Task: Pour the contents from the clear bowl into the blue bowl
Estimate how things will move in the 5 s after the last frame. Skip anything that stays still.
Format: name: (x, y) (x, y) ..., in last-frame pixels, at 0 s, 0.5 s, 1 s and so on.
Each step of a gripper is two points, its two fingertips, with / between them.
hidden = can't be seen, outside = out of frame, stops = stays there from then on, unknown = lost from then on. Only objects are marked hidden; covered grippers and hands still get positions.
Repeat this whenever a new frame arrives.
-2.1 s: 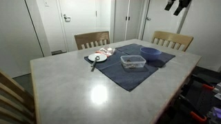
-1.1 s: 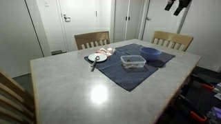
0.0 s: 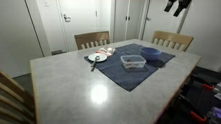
black robot gripper: (166, 11)/(175, 16) (163, 17)/(172, 20) (156, 25)/(165, 26) (146, 29)/(156, 30) (137, 34)/(147, 34) (128, 39)/(139, 39) (120, 44)/(132, 44) (117, 48)/(129, 48) (116, 52)/(128, 52) (116, 54)/(129, 54) (117, 56)/(130, 56)

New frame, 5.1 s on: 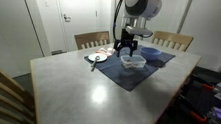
clear plastic container: (133, 62) (133, 62) (133, 62) (132, 61) (131, 61) (127, 61) (129, 60) (134, 58) (136, 54) (137, 49) (135, 49)
brown food pieces: (131, 64) (131, 64) (131, 64) (130, 64) (128, 64) (125, 63) (127, 63) (132, 61) (134, 56) (135, 51) (133, 50)
black robot gripper: (118, 57)/(131, 56) (118, 58)/(130, 58) (116, 60)/(128, 60) (113, 61)/(125, 60) (112, 62)/(122, 60) (114, 63)/(116, 62) (116, 61)/(118, 60) (123, 60)/(124, 59) (125, 54)/(127, 53) (128, 49)/(129, 48) (127, 47)/(128, 46)

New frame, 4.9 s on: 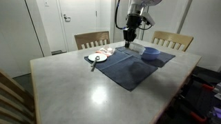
clear plastic container: (135, 49) (136, 48) (137, 43) (140, 40) (145, 40) (149, 41) (153, 40) (156, 42) (157, 43) (157, 43) (158, 41)
brown food pieces: (133, 51) (133, 50) (135, 46) (139, 43) (143, 44) (146, 45) (149, 45) (150, 47) (151, 49) (151, 49) (152, 47)
black robot gripper: (126, 48)/(128, 46) (128, 46)/(129, 45) (130, 41)/(132, 41) (134, 37)/(136, 37) (140, 36)/(141, 36) (145, 34)/(147, 35) (151, 33)/(152, 33) (155, 34)/(156, 35) (157, 35)/(158, 36) (157, 35)/(158, 36) (159, 32)/(160, 33)

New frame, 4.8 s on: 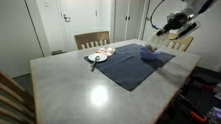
clear plastic container: (157, 43) (160, 38) (161, 36) (162, 35) (163, 34) (165, 32) (166, 31) (167, 30) (166, 30) (163, 30) (158, 32)
brown food pieces: (151, 49) (154, 45) (154, 43) (154, 43) (154, 42) (154, 41) (154, 41) (153, 40) (153, 41) hidden hidden
black robot gripper: (157, 35)/(158, 35) (163, 28)/(164, 29) (165, 27)/(166, 28) (166, 28)/(167, 29) (166, 29)/(167, 30) (167, 28)/(168, 29) (168, 28)/(169, 29) (169, 28)/(170, 29) (167, 27)/(168, 28) (164, 27)/(165, 28) (160, 27)/(161, 28)

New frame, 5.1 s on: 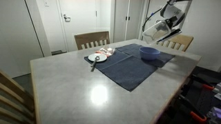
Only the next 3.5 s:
clear plastic container: (157, 32) (150, 38) (143, 44) (136, 50) (132, 54) (130, 57) (135, 60) (136, 63)
black robot gripper: (159, 27)/(160, 28) (150, 32)/(152, 33) (142, 38)/(143, 38) (133, 44)/(134, 44) (126, 51)/(127, 51) (123, 57)/(124, 56) (127, 62)/(129, 61) (127, 63)/(131, 62)

